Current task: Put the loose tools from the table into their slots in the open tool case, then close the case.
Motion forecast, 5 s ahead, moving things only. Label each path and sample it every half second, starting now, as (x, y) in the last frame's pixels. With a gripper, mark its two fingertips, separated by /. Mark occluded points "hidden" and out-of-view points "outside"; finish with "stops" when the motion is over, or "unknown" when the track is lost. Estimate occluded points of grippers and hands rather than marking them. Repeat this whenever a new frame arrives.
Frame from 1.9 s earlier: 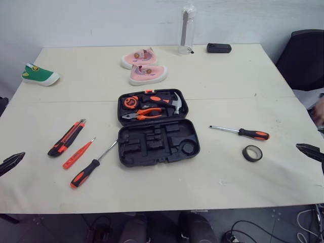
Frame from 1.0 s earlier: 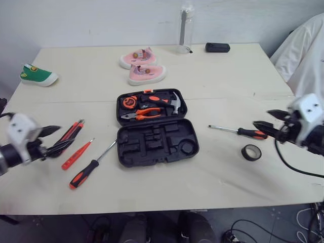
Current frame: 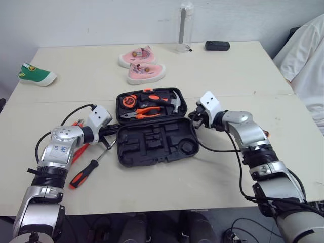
black tool case: (156, 129) (160, 136) (164, 144) (164, 144) (164, 144) (164, 144) (164, 144) (164, 144) (164, 144) (164, 144) (167, 144)
black and orange screwdriver: (93, 166) (93, 165) (93, 165) (93, 165) (93, 165) (93, 165) (99, 160) (116, 150) (133, 140) (152, 143) (159, 142)
left gripper: (122, 126)/(123, 128) (127, 131)/(128, 133) (133, 136)/(133, 138) (109, 134)/(112, 140) (36, 164)/(37, 167) (55, 165)/(59, 178) (89, 156)/(95, 177) (107, 147)/(111, 164) (125, 138)/(127, 150) (143, 141)/(141, 150) (149, 140)/(147, 148)
right gripper: (188, 114)/(188, 116) (192, 125)/(192, 127) (196, 136)/(196, 138) (222, 130)/(217, 137) (283, 136)/(271, 152) (242, 127)/(237, 157) (200, 119)/(202, 158) (200, 121)/(201, 159) (200, 124)/(199, 159) (201, 129)/(199, 161) (203, 131)/(199, 161)

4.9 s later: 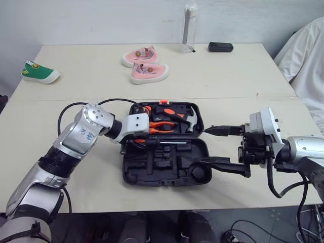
left gripper: (148, 140)/(146, 148) (152, 140)/(150, 147) (155, 139)/(153, 145) (157, 138)/(157, 143) (160, 138)/(160, 141) (162, 138)/(162, 139) (162, 138)/(162, 139) (113, 143)/(119, 147) (38, 149)/(56, 160) (119, 120)/(125, 141) (161, 113)/(159, 143)
right gripper: (203, 131)/(199, 161) (205, 132)/(200, 161) (208, 133)/(203, 161) (211, 134)/(205, 160) (214, 135)/(208, 160) (218, 135)/(210, 158) (222, 133)/(213, 154) (255, 141)/(248, 155) (311, 152)/(307, 157) (298, 118)/(281, 132) (266, 118)/(253, 132)

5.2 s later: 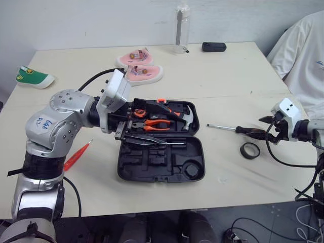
black and orange flathead screwdriver: (239, 131) (243, 123) (204, 135) (178, 143) (171, 145) (169, 147) (168, 149) (168, 151) stops
left gripper: (171, 111)/(167, 143) (177, 107)/(173, 140) (148, 127)/(142, 157) (137, 137)/(129, 165) (140, 137)/(132, 165) (141, 135)/(134, 164) (142, 134)/(135, 163) (142, 134)/(136, 162) (143, 132)/(137, 160) (143, 131)/(137, 159) (144, 129)/(138, 157)
right gripper: (258, 119)/(246, 134) (255, 126)/(248, 133) (216, 135)/(210, 142) (186, 141)/(182, 149) (177, 142)/(173, 150) (174, 143)/(172, 151) (175, 145)/(173, 153) (175, 146)/(174, 154) (172, 146)/(172, 153) (170, 146)/(169, 151) (167, 147)/(167, 149)

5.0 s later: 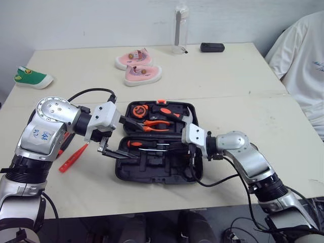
orange voltage tester pen: (77, 155) (77, 155) (77, 155) (77, 155) (77, 155) (77, 155) (82, 156) (113, 154) (139, 153) (142, 156) (142, 155)
left gripper: (144, 129)/(138, 157) (129, 124)/(133, 149) (62, 141)/(78, 155) (34, 154)/(54, 165) (54, 155)/(71, 169) (68, 157)/(82, 169) (78, 155)/(84, 161) (108, 151)/(107, 158) (133, 148)/(128, 157) (139, 150)/(135, 159) (139, 147)/(135, 161)
right gripper: (167, 147)/(167, 149) (189, 127)/(185, 140) (249, 129)/(238, 144) (272, 130)/(258, 147) (239, 125)/(231, 150) (195, 126)/(196, 160) (195, 127)/(196, 160) (194, 132)/(195, 165) (193, 136)/(194, 168) (192, 135)/(190, 166) (192, 135)/(190, 165)

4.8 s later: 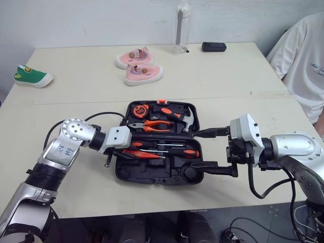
orange and black utility knife: hidden hidden (64, 140) (64, 140) (64, 140) (63, 141) (60, 142) (60, 142) (60, 142) (58, 143) (55, 143)
left gripper: (139, 150)/(136, 159) (138, 142)/(134, 164) (146, 150)/(145, 159) (150, 153)/(150, 156) (151, 153)/(150, 155) (150, 152)/(149, 155) (147, 151)/(146, 154) (79, 177)/(80, 179) (21, 186)/(31, 189) (29, 155)/(49, 162) (49, 145)/(60, 150)
right gripper: (192, 134)/(190, 165) (192, 136)/(190, 166) (192, 134)/(189, 164) (192, 133)/(189, 162) (192, 133)/(189, 162) (192, 133)/(188, 162) (192, 132)/(187, 161) (187, 114)/(186, 144) (181, 104)/(182, 134) (178, 114)/(178, 145) (183, 118)/(182, 149)

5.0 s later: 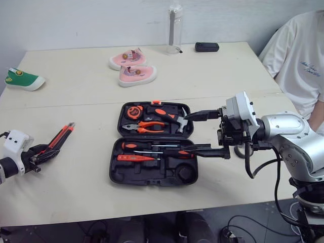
orange and black utility knife: (55, 143) (120, 153) (147, 166) (149, 172) stops
left gripper: (49, 145)/(60, 150) (112, 149)/(115, 162) (139, 157)/(137, 173) (140, 163)/(138, 179) (143, 165)/(141, 178) (146, 169)/(145, 175) (149, 171)/(148, 173) (150, 171)/(150, 173) (152, 170)/(151, 172) (151, 168)/(150, 171) (92, 133)/(100, 146)
right gripper: (183, 118)/(182, 149) (196, 133)/(195, 164) (202, 142)/(200, 173) (202, 143)/(199, 173) (201, 142)/(197, 172) (198, 141)/(195, 171) (197, 141)/(193, 171) (197, 142)/(193, 171) (198, 143)/(193, 172) (204, 144)/(199, 171) (298, 154)/(279, 170)

